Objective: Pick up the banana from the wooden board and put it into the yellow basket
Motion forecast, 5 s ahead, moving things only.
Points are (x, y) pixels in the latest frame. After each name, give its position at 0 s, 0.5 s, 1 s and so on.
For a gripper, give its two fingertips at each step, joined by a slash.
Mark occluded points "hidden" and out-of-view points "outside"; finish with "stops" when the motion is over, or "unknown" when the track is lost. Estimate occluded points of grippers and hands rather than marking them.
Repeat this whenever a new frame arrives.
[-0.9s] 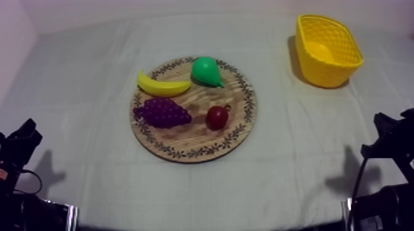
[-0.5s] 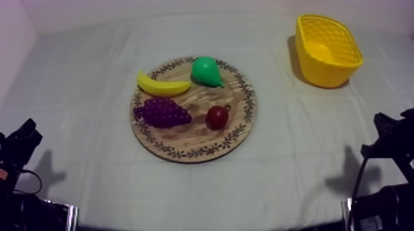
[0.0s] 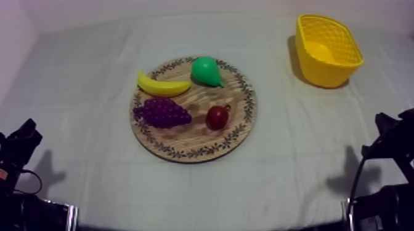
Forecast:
robot's right gripper: (378, 117)/(379, 116) (377, 116)/(378, 116) (372, 65)/(372, 65) (302, 25)/(303, 25) (216, 9)/(216, 9) (171, 46)/(171, 45) (174, 71)/(177, 58) (169, 88)/(178, 50) (159, 91)/(169, 58) (160, 99)/(167, 72) (165, 91)/(170, 77)

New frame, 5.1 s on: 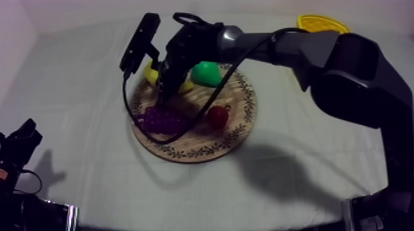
yellow banana: (166, 83) (178, 46) (250, 6) (325, 11) (336, 34) (328, 53) (326, 56) stops
robot's right gripper: (165, 89)/(170, 76) (176, 55)/(182, 40) (244, 9)/outside (317, 17)/(326, 9) (330, 39)/(339, 32) (325, 46)/(337, 38) (332, 39)/(337, 37) (361, 45)/(361, 45) (377, 88)/(378, 88) (376, 116)/(377, 116) (379, 118)/(379, 117)

